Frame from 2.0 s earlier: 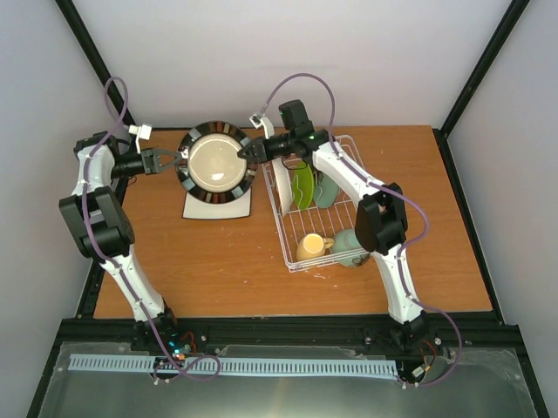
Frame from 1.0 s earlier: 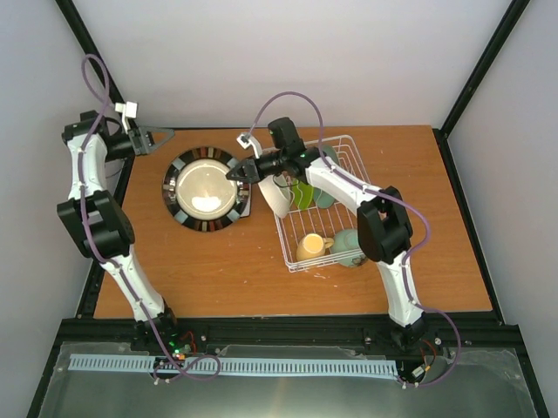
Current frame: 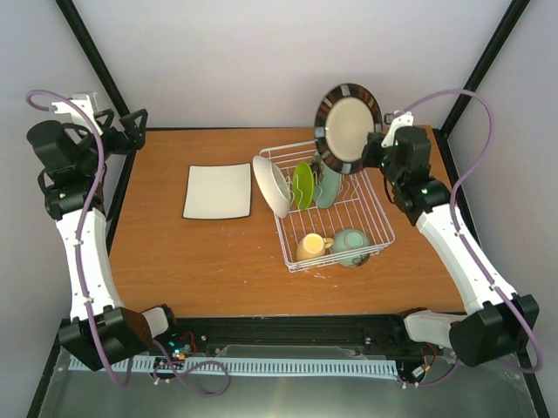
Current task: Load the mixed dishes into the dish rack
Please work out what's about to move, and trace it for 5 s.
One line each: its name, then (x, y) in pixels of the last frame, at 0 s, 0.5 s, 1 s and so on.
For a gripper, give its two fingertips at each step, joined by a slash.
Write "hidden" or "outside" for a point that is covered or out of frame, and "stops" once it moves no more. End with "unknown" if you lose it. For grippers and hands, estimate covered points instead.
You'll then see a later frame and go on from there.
round plate with dark striped rim: (348, 129) (385, 136) (368, 146) (356, 161) (341, 164) (330, 168) (333, 172) (337, 172) stops
robot's left gripper: (113, 111)/(145, 112) (115, 117)/(147, 117) (116, 120)/(149, 120) (117, 121)/(149, 121) (116, 120)/(148, 120) (116, 120)/(148, 120) (116, 120)/(148, 120) (118, 123)/(150, 123) (119, 126)/(151, 125) stops
robot's right gripper: (370, 134)/(372, 134) (403, 145)/(406, 146) (387, 155)/(389, 155) (373, 163)/(375, 163) (357, 165)/(359, 166) (346, 167)/(348, 166) (332, 163)/(356, 161) (343, 136)/(374, 136) (265, 166)/(272, 163) (235, 179)/(242, 173) (245, 181)/(253, 176)

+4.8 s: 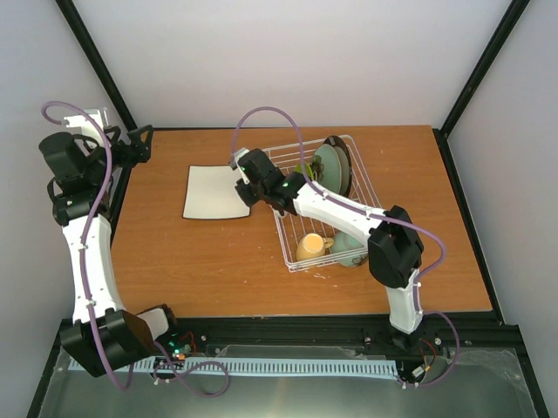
white square plate: (218, 192) (218, 192) (218, 192) (218, 192) (218, 192) (219, 191) (222, 189) (225, 180) (216, 135) (218, 116) (228, 120)
robot's left gripper: (119, 129)/(151, 128) (121, 132)/(152, 131) (134, 152)/(160, 144) (151, 186)/(170, 175) (171, 215)/(183, 204) (184, 218)/(192, 208) (199, 211)/(199, 210) (197, 202)/(197, 202) (182, 162)/(182, 161) (183, 145)/(183, 145) (189, 149)/(189, 149)
robot's right gripper: (242, 184)/(250, 178) (259, 180)/(267, 175) (254, 169)/(270, 160) (253, 161)/(269, 150) (263, 162)/(281, 151) (264, 164)/(283, 152) (265, 164)/(283, 152) (265, 164)/(283, 152) (260, 170)/(280, 155) (274, 151)/(283, 141) (267, 142)/(268, 136)

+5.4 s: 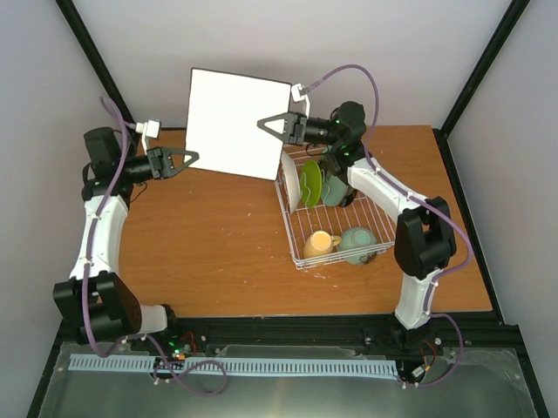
white square plate: (237, 124) (233, 139) (297, 135) (362, 131) (405, 138) (390, 145) (383, 148) (377, 151) (368, 151) (364, 152) (363, 154)
robot's left gripper: (199, 156)/(199, 156) (195, 148)/(198, 148) (151, 127)/(178, 128) (127, 123)/(162, 124) (131, 127)/(165, 127) (135, 130)/(168, 130) (139, 132)/(171, 132) (142, 134)/(173, 133) (142, 127)/(173, 126) stops
robot's right gripper: (257, 124)/(256, 123) (253, 135)/(253, 134) (273, 128)/(274, 128) (379, 109)/(383, 109) (413, 148)/(417, 150) (401, 153)/(404, 155) (391, 154)/(394, 155) (384, 160)/(388, 160) (373, 151)/(376, 152) (365, 154)/(372, 154) (365, 152)/(377, 152)

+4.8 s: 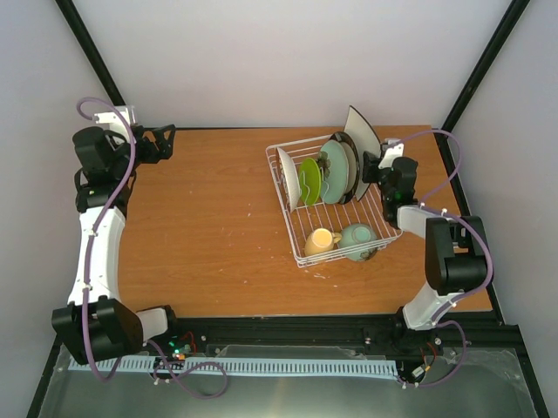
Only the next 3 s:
robot's left gripper: (145, 128)/(175, 127) (143, 127)/(174, 128) (141, 131)/(173, 133) (163, 154)/(188, 154) (172, 178)/(195, 173) (168, 177)/(193, 172) (165, 173)/(191, 169)
robot's right gripper: (364, 153)/(374, 154) (371, 147)/(386, 147) (394, 137)/(424, 139) (370, 167)/(402, 167) (361, 188)/(391, 189) (367, 181)/(399, 182) (371, 178)/(404, 180)

